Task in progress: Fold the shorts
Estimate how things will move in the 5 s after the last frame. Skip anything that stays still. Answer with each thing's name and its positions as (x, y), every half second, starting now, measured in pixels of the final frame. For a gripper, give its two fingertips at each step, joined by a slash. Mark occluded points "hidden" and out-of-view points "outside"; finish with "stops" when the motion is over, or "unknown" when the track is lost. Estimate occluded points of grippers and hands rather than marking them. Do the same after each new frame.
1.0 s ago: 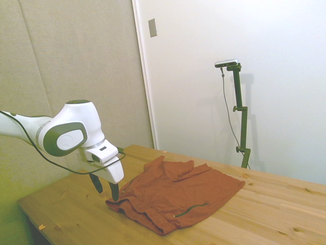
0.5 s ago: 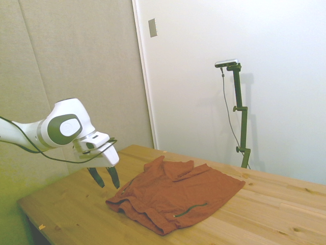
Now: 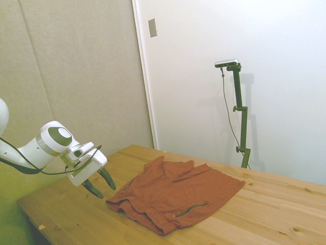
gripper: (114, 187)/(102, 195) (114, 194)/(103, 203) (121, 195)/(110, 203) (119, 199)/(112, 205) (116, 204)/(113, 206) (109, 197)/(109, 197) (113, 180)/(113, 180) (145, 202)/(145, 202) (159, 218)/(159, 218) (163, 221)/(156, 217) (149, 185)/(136, 184)

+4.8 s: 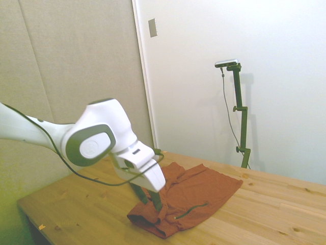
gripper: (156, 204)/(145, 199) (139, 166)/(126, 174) (133, 166)/(123, 177) (133, 167)/(124, 178) (145, 168)/(135, 180) (145, 167)/(135, 177) (142, 171)/(138, 176) (139, 173)/(139, 174) (150, 157)/(150, 157) (186, 152)/(186, 152) (210, 156)/(210, 156)

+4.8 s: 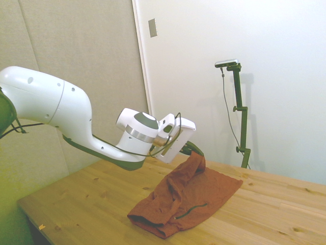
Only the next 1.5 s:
gripper: (203, 155)/(203, 155) (219, 155)/(219, 155) (229, 152)/(224, 156) (170, 176)/(156, 176)

